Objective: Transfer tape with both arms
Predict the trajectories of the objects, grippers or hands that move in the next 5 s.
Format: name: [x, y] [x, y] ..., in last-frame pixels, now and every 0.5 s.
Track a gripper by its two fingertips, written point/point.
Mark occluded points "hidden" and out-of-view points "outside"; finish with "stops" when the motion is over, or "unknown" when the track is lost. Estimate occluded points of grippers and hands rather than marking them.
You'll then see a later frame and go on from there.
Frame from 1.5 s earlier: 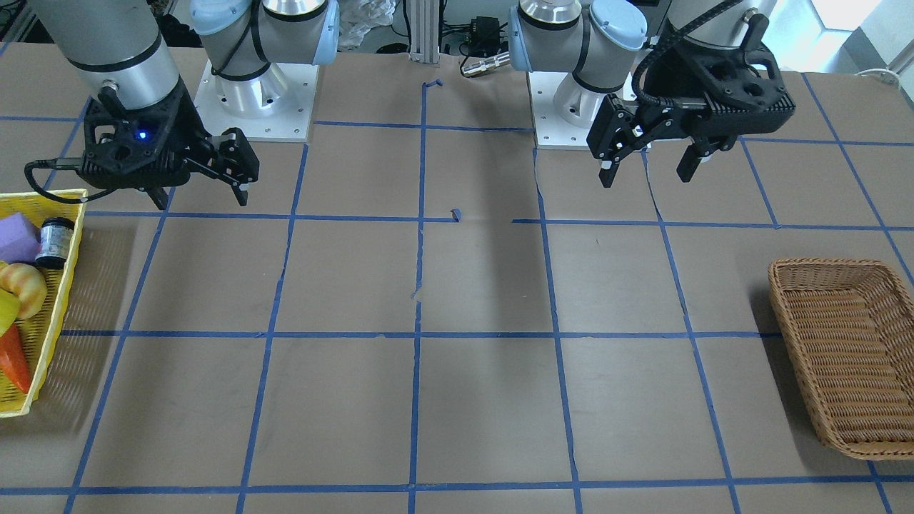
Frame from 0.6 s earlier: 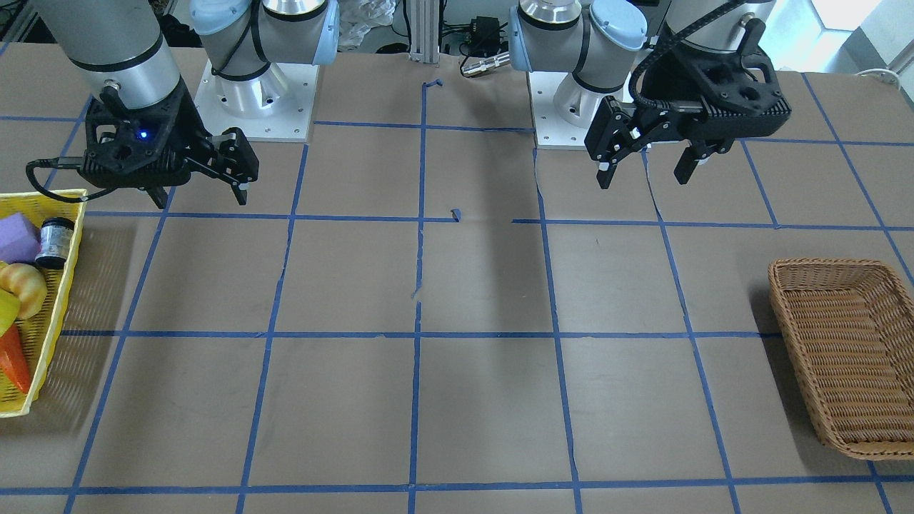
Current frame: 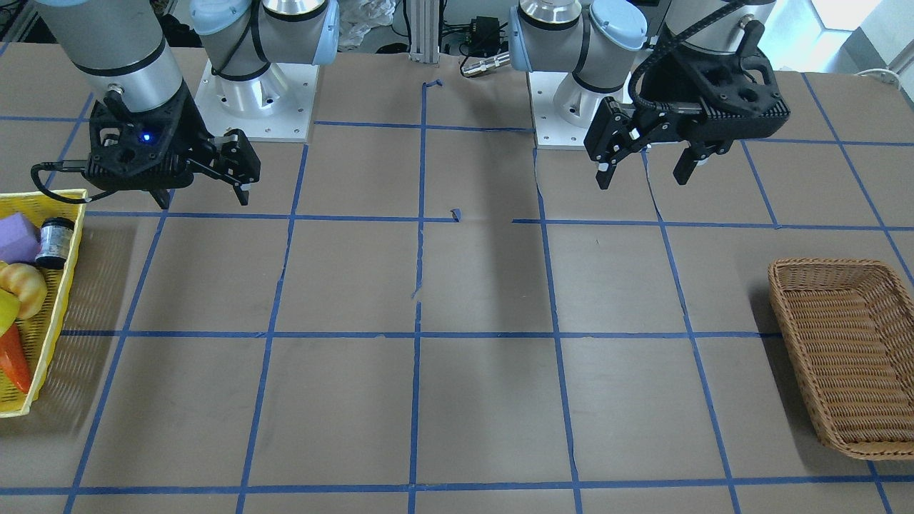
robot's right gripper: [244, 202]/[172, 205] [245, 206]/[174, 210] [245, 210]/[174, 213] [243, 215]/[172, 218] [148, 237]/[75, 230] [26, 270]/outside outside outside [1, 316]/outside outside outside

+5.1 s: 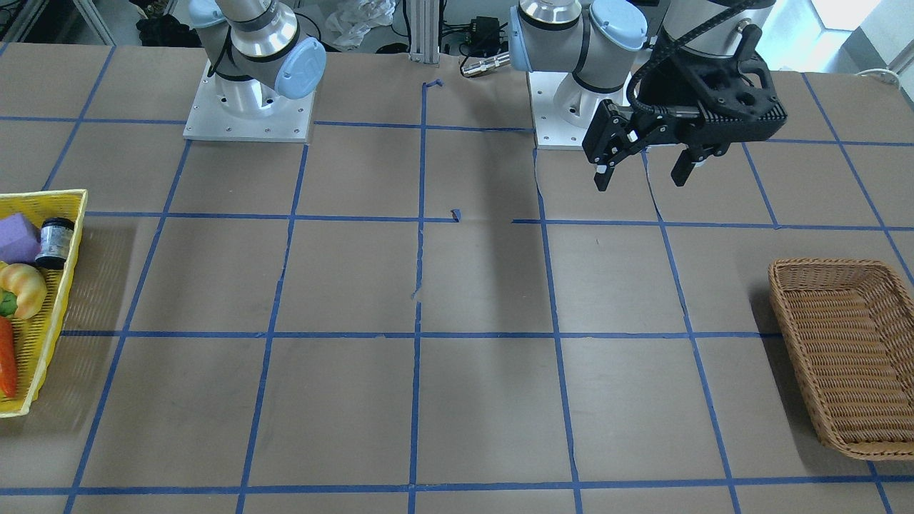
yellow tape roll: hidden hidden hidden [364, 376] [388, 367] [413, 358] stops
robot's left gripper: [670, 182]/[601, 186] [671, 182]/[601, 186] [671, 182]/[601, 186] [671, 182]/[601, 186] [671, 181]/[601, 185] [671, 182]/[601, 186] [672, 183]/[603, 187] [670, 187]/[601, 192] [586, 246]/[521, 251] [493, 322]/[436, 325] [473, 348]/[424, 350]
robot's right gripper: outside [96, 334]/[83, 329] [285, 369]/[276, 360] [385, 388]/[378, 377] [416, 379]/[410, 368] [429, 371]/[423, 361] [427, 377]/[406, 346] [331, 389]/[283, 350] [173, 333]/[107, 305] [168, 301]/[101, 277] [244, 282]/[170, 274]

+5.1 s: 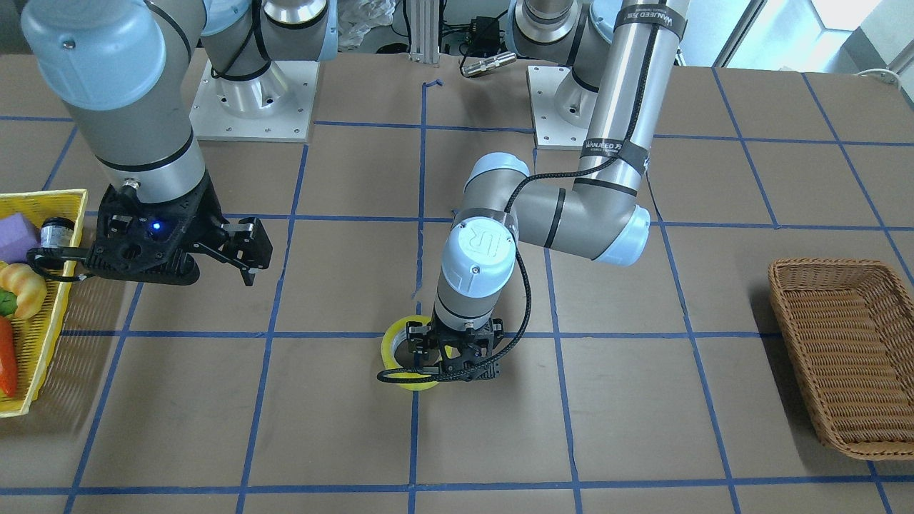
yellow tape roll: [417, 353] [462, 356] [508, 359] [676, 340] [805, 323] [869, 317] [864, 327] [858, 337] [854, 344] stops
robot's left gripper: [469, 350]/[424, 351] [447, 355]/[435, 355] [514, 358]/[501, 358] [708, 345]/[696, 345] [871, 319]/[858, 317] [898, 326]/[886, 324] [897, 335]/[877, 332] [897, 339]/[843, 329] [728, 289]/[663, 287] [616, 207]/[545, 206] [646, 182]/[576, 185]
robot's right gripper: [249, 280]/[173, 274] [242, 270]/[163, 265] [223, 263]/[144, 257] [226, 260]/[148, 254] [226, 258]/[149, 253] [227, 257]/[150, 251] [233, 253]/[158, 247] [235, 251]/[161, 244] [236, 240]/[161, 234] stops

